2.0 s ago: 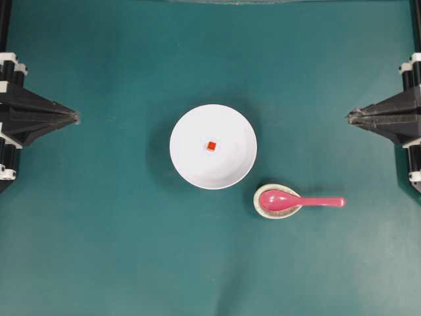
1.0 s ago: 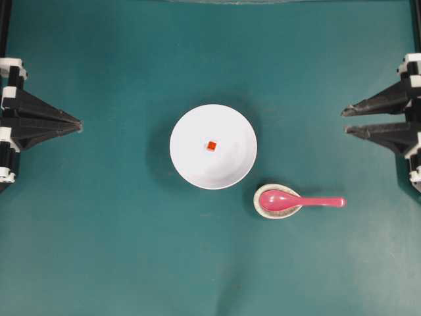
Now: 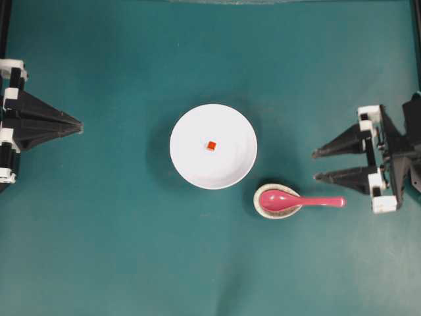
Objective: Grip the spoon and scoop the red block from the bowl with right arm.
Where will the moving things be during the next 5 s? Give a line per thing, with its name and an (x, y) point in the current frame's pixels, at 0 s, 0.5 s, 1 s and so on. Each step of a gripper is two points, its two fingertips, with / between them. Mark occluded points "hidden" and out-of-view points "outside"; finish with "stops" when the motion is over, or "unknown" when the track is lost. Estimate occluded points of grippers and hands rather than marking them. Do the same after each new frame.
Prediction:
robot's right gripper: (320, 185)/(316, 147) (318, 209)/(313, 173) (313, 217)/(311, 182) (310, 217)/(309, 183) (311, 217)/(311, 183) (310, 216)/(310, 184) (310, 215)/(310, 185) (311, 211)/(311, 186) (311, 209)/(311, 189) (315, 219)/(314, 186) (316, 220)/(314, 186)

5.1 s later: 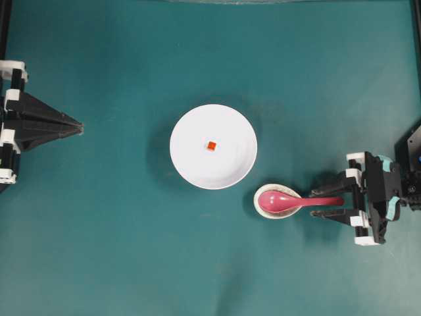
robot's right gripper: (316, 220)/(314, 186) (311, 222)/(310, 189) (309, 214)/(311, 187) (309, 214)/(310, 187) (310, 215)/(309, 187) (310, 215)/(310, 187) (310, 215)/(310, 187) (311, 215)/(311, 187) (311, 214)/(310, 186) (310, 210)/(310, 187) (310, 211)/(310, 188)

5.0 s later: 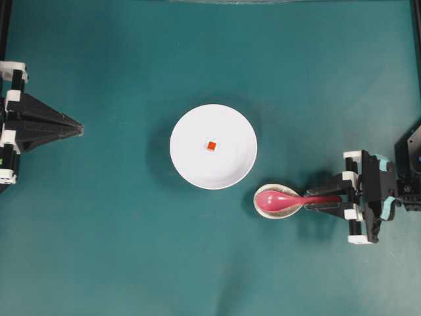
pink soup spoon: (293, 200) (279, 174) (251, 149) (233, 131) (233, 129) (233, 138) (231, 145) (239, 143) (236, 145) (228, 145) (215, 141)
small red block: (211, 145) (211, 145) hidden hidden (211, 145) hidden hidden (211, 145) (211, 145) (205, 145) (193, 142)
robot's left gripper: (78, 118)/(78, 125) (78, 118)/(78, 125) (78, 119)/(78, 126) (76, 118)/(76, 126) (71, 118)/(70, 125) stops
robot's right gripper: (310, 211)/(310, 188) (299, 187)/(300, 163) (268, 161)/(270, 134) (255, 141)/(257, 114) (259, 140)/(260, 113) (257, 149)/(258, 127) (251, 149)/(256, 127) (255, 150)/(261, 129) (253, 150)/(258, 129) (241, 148)/(246, 127) (225, 144)/(231, 122)

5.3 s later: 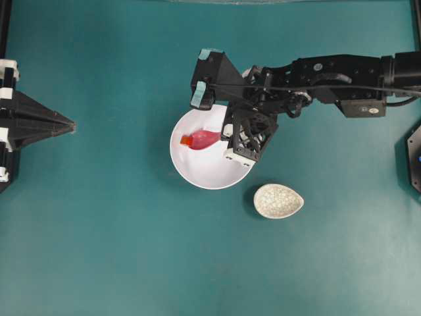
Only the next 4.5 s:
pink soup spoon: (208, 138) (204, 140) (207, 139) (212, 137) (219, 132) (224, 126) (229, 123) (235, 123) (238, 126) (239, 127)
small red block: (187, 140) (187, 140) (189, 139) (191, 137) (196, 131) (201, 125) (202, 122) (205, 122) (208, 127) (209, 128)
robot's right gripper: (221, 142)/(227, 121) (217, 143)/(223, 122) (221, 143)/(227, 122) (225, 145)/(230, 123) (238, 140)/(243, 117) (239, 140)/(243, 116) (241, 135)/(245, 110) (256, 136)/(259, 110) stops

